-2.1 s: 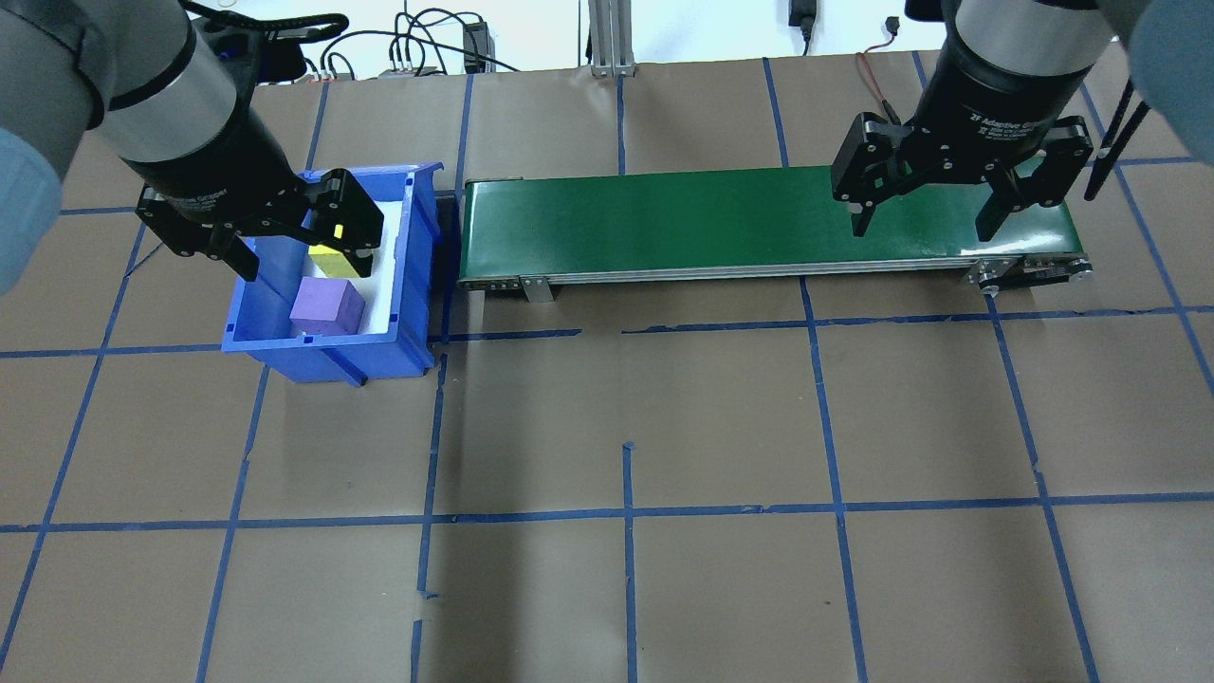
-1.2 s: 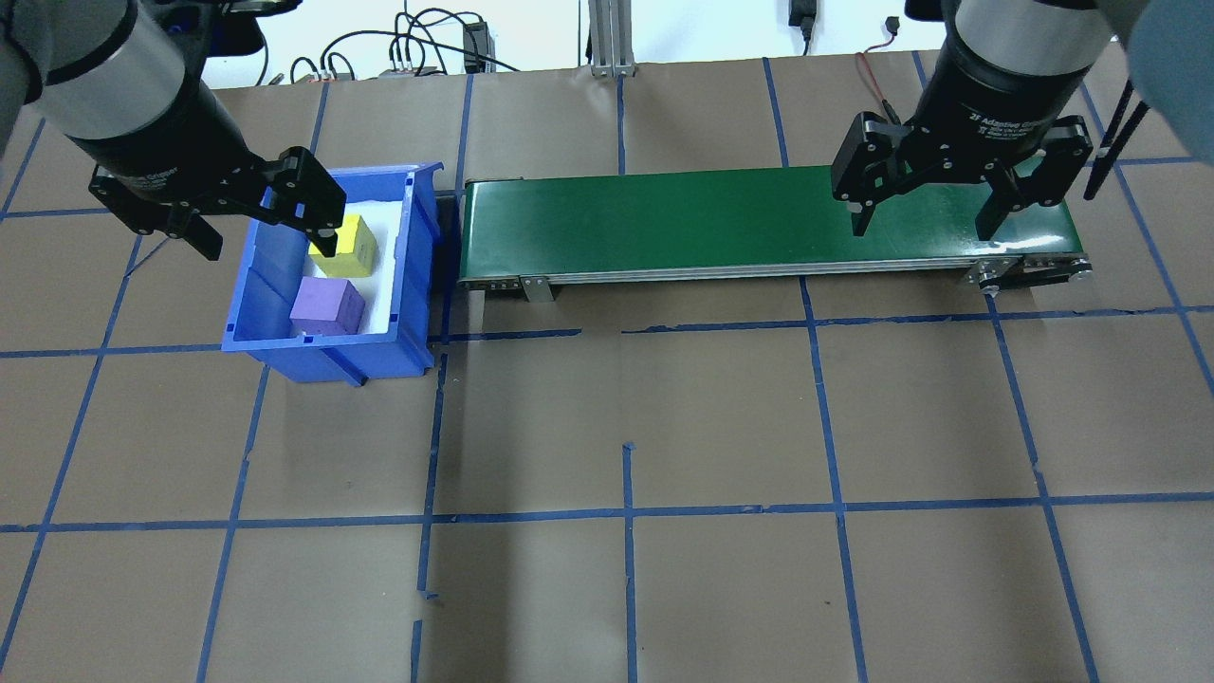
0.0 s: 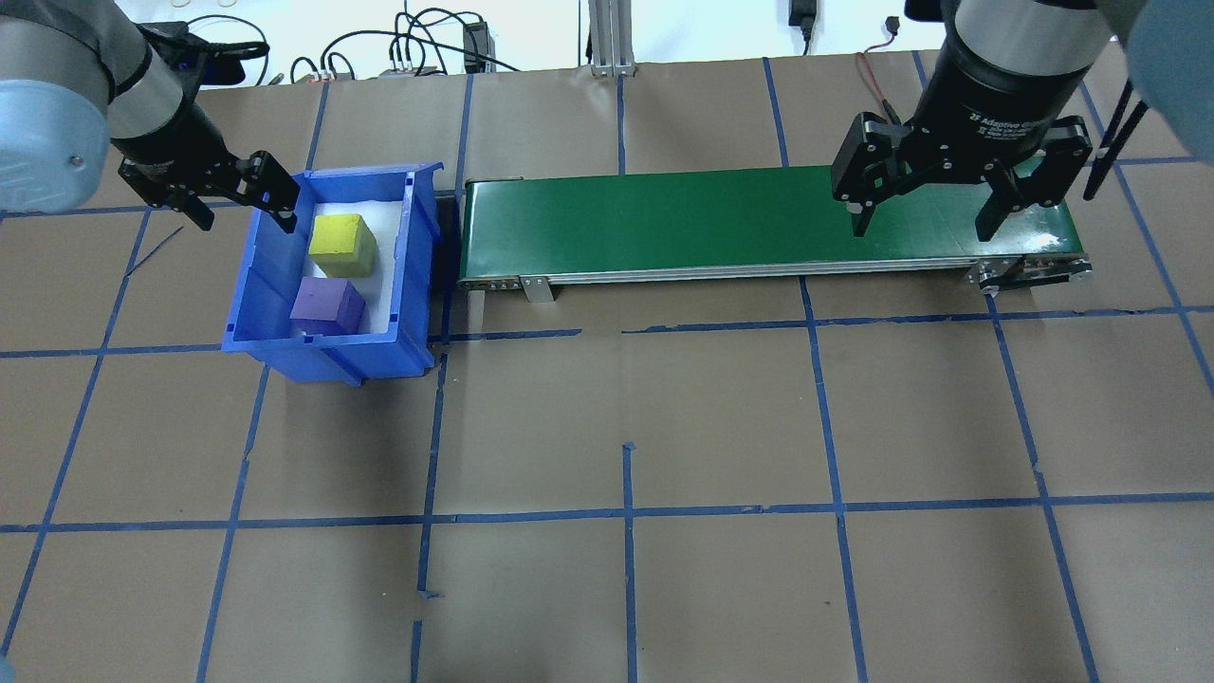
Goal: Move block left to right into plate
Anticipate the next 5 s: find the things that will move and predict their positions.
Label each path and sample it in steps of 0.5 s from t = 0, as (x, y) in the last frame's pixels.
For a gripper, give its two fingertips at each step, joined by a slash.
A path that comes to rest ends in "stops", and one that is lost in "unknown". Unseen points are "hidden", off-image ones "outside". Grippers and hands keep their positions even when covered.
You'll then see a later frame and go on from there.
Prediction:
purple cube: (326, 309) (326, 309) (326, 309) (326, 309) (326, 309) (324, 307) (314, 288) (292, 216) (387, 184) (470, 191) (514, 222)
robot's left gripper: (212, 223)/(290, 226) (248, 246)/(320, 244) (284, 246)/(352, 255) (288, 253)/(352, 266) (291, 271)/(353, 284) (321, 302)/(344, 307) (308, 287)/(331, 291) (276, 205)/(304, 209) (375, 169)/(403, 169) (464, 184)/(491, 182) (478, 213)/(546, 206)

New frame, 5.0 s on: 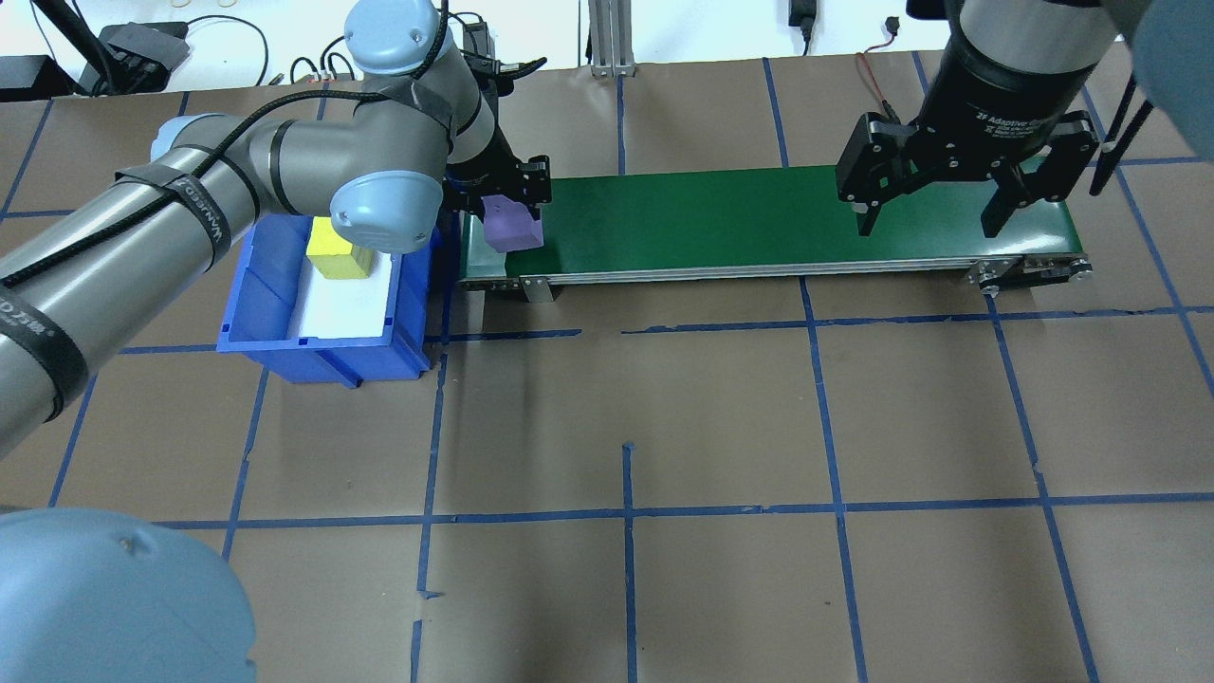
purple cube: (512, 222) (540, 224) (564, 221) (589, 220) (614, 220) (638, 218) (666, 217) (690, 216) (714, 215) (738, 214) (763, 213)
yellow cube: (343, 245) (343, 245) (343, 245) (343, 245) (343, 245) (343, 245) (338, 232) (333, 195) (386, 174) (455, 188) (499, 207)
robot's left gripper: (477, 214)/(546, 206) (420, 175)/(492, 182) (291, 153)/(364, 171) (304, 193)/(371, 209) (311, 216)/(376, 231) (318, 233)/(364, 244) (330, 236)/(349, 240) (310, 180)/(332, 184) (368, 161)/(389, 163) (462, 178)/(483, 178) (453, 191)/(520, 190)
robot's right gripper: (867, 225)/(983, 227) (866, 225)/(983, 227) (865, 227)/(981, 228) (866, 227)/(982, 228) (866, 228)/(981, 229) (870, 225)/(986, 226) (884, 234)/(995, 232) (855, 250)/(950, 247) (855, 250)/(937, 237) (932, 228)/(997, 199) (1024, 230)/(1052, 178)

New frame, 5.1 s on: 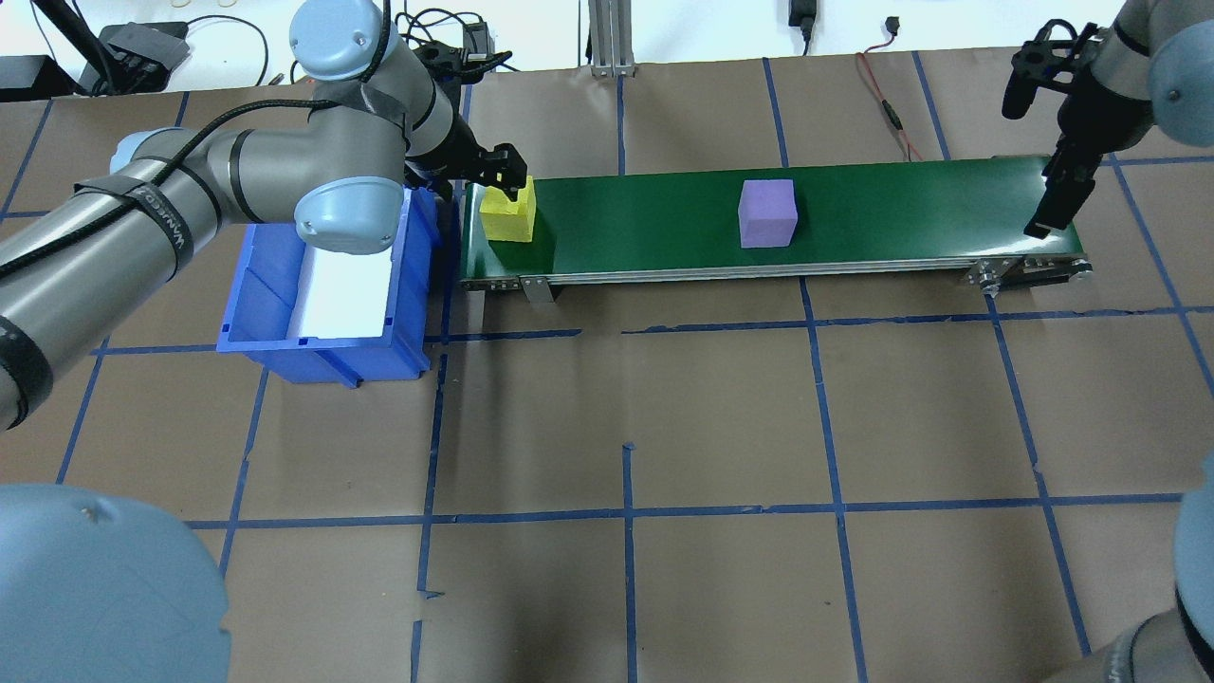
purple cube: (768, 212) (792, 212) (815, 210) (841, 209) (866, 208) (892, 207) (920, 207) (945, 205) (972, 205) (986, 200) (1001, 193)
yellow cube: (508, 211) (531, 207) (554, 207) (578, 205) (603, 205) (627, 203) (653, 201) (678, 201) (704, 199) (729, 198) (755, 197)
robot's left gripper: (450, 192)/(517, 191) (389, 179)/(467, 183) (270, 221)/(370, 228) (215, 243)/(326, 251) (205, 256)/(319, 262) stops
robot's right gripper: (1033, 233)/(1051, 178) (1034, 236)/(1021, 174) (1006, 240)/(988, 178) (989, 252)/(971, 192) (981, 247)/(969, 185) (988, 244)/(987, 184) (974, 237)/(1014, 211) (960, 207)/(1014, 220) (954, 205)/(1008, 231) (958, 209)/(991, 226) (976, 206)/(1007, 219)

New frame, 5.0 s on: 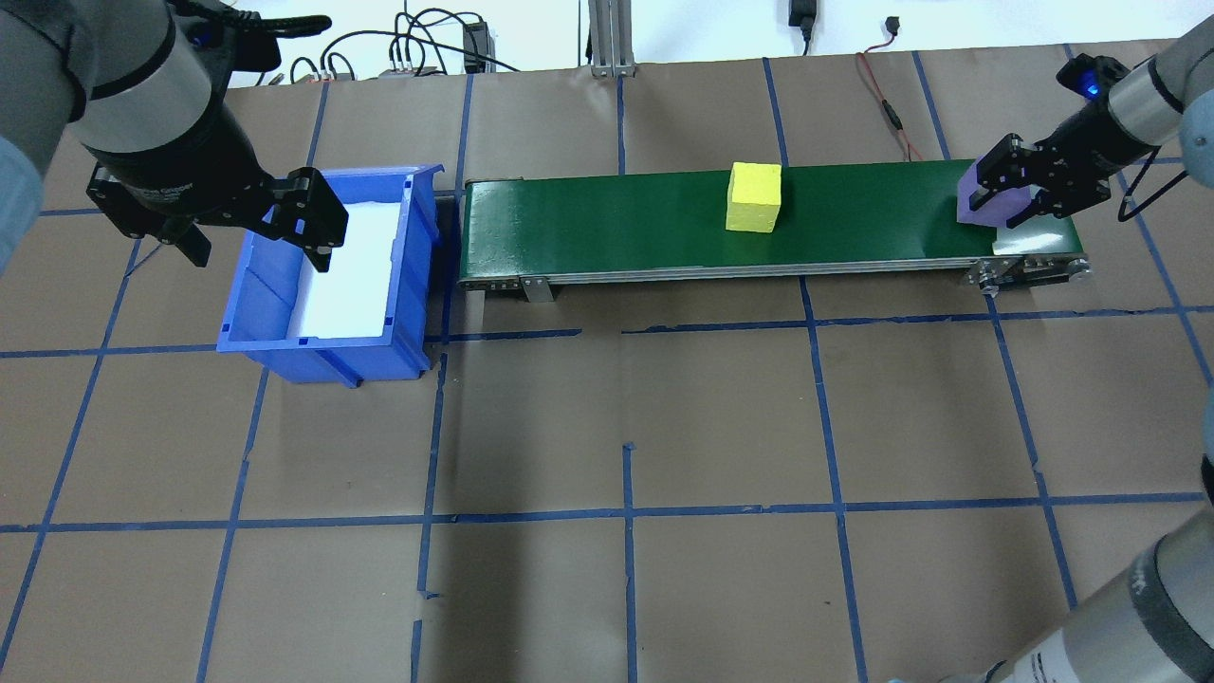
purple cube: (996, 193) (1080, 188) (1165, 214) hidden hidden hidden hidden hidden hidden hidden hidden
yellow cube: (753, 197) (780, 196) (805, 195) (832, 193) (858, 193) (883, 192) (910, 190) (936, 190) (961, 188) (987, 186) (1013, 186)
robot's right gripper: (974, 207)/(1004, 221) (1050, 200)/(1085, 214) (1208, 266)/outside outside outside outside outside (1099, 228)/(1157, 227) (1033, 201)/(1097, 211) (1020, 170)/(1084, 185) (995, 170)/(1055, 185)

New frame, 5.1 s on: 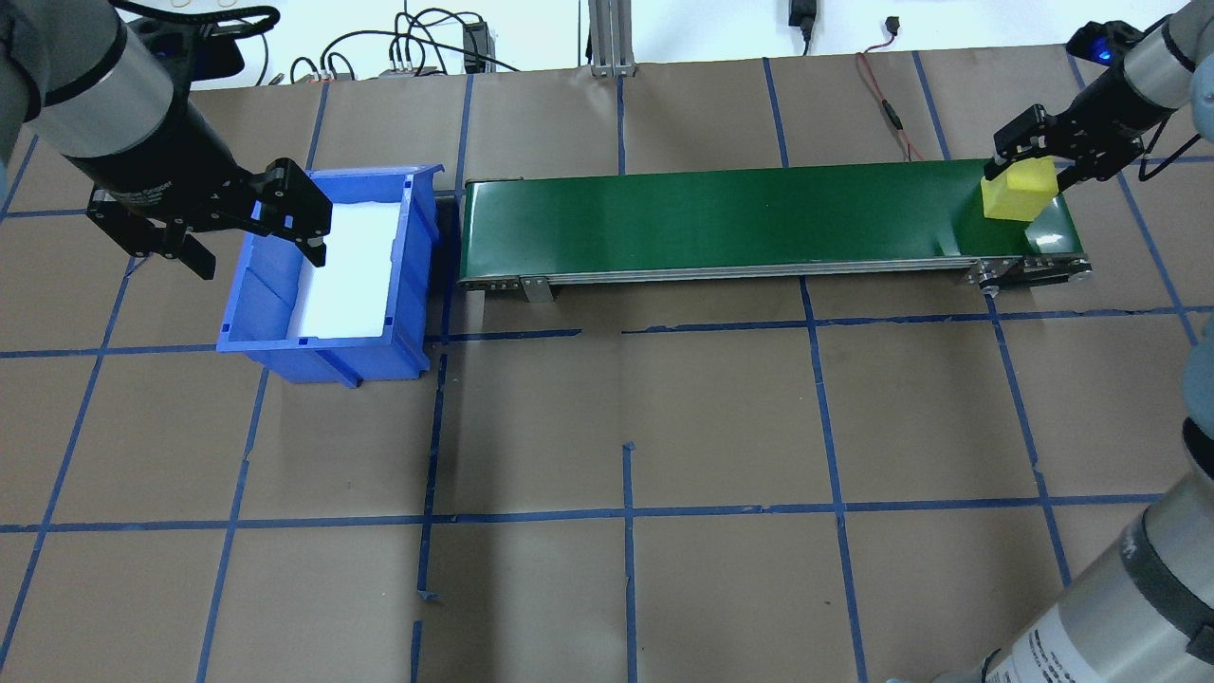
yellow cube: (1019, 186) (1019, 184) (1039, 175) (1134, 194) hidden hidden hidden hidden hidden hidden hidden
robot's left gripper: (213, 268)/(317, 257) (210, 268)/(315, 255) (209, 262)/(314, 248) (209, 261)/(315, 248) (222, 268)/(327, 256) (245, 268)/(348, 259) (250, 269)/(352, 260) (252, 269)/(354, 260) (254, 258)/(355, 249) (258, 251)/(359, 242) (264, 271)/(363, 263)
robot's right gripper: (991, 173)/(1051, 188) (995, 187)/(1026, 194) (1013, 180)/(1042, 186) (1110, 191)/(1145, 193) outside outside outside outside outside outside outside

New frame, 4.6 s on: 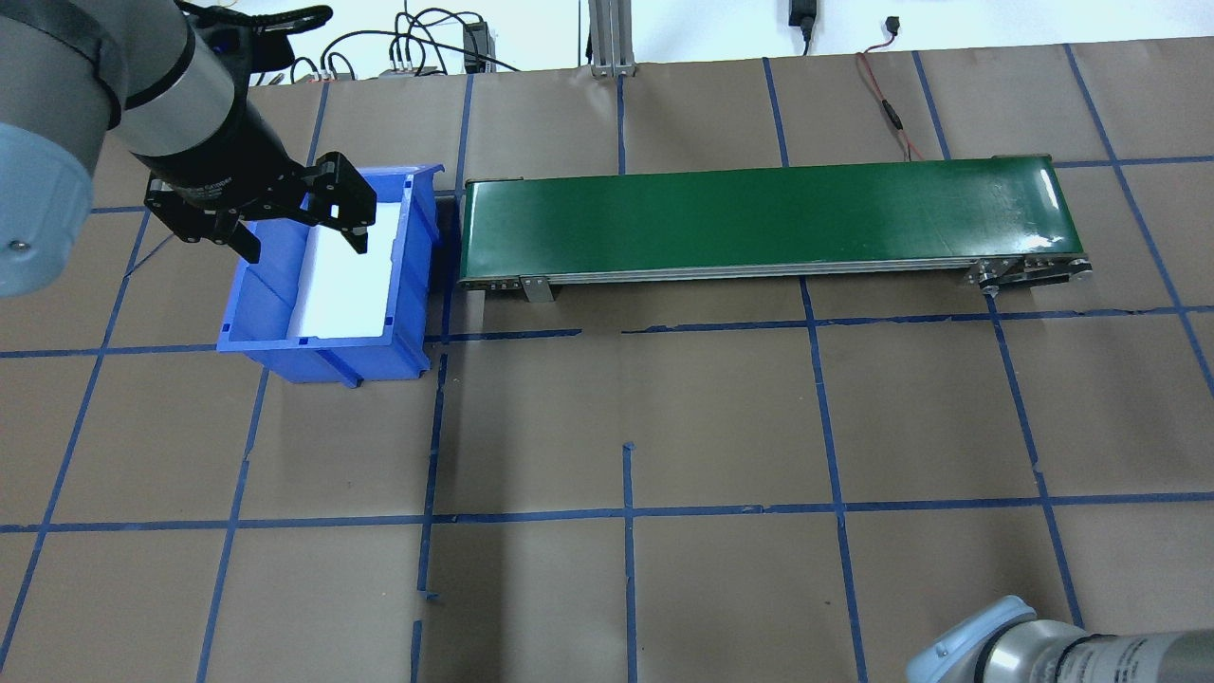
robot's left gripper: (259, 252)/(359, 244) (266, 274)/(365, 266) (270, 280)/(368, 272) (271, 280)/(368, 272) (270, 279)/(368, 272) (267, 275)/(366, 268) stops
robot's right gripper: outside outside (1130, 215)/outside (925, 231)/(1031, 221) (826, 250)/(934, 248) (830, 247)/(941, 247) (832, 248)/(945, 247) (838, 246)/(954, 245) (840, 245)/(957, 243) stops

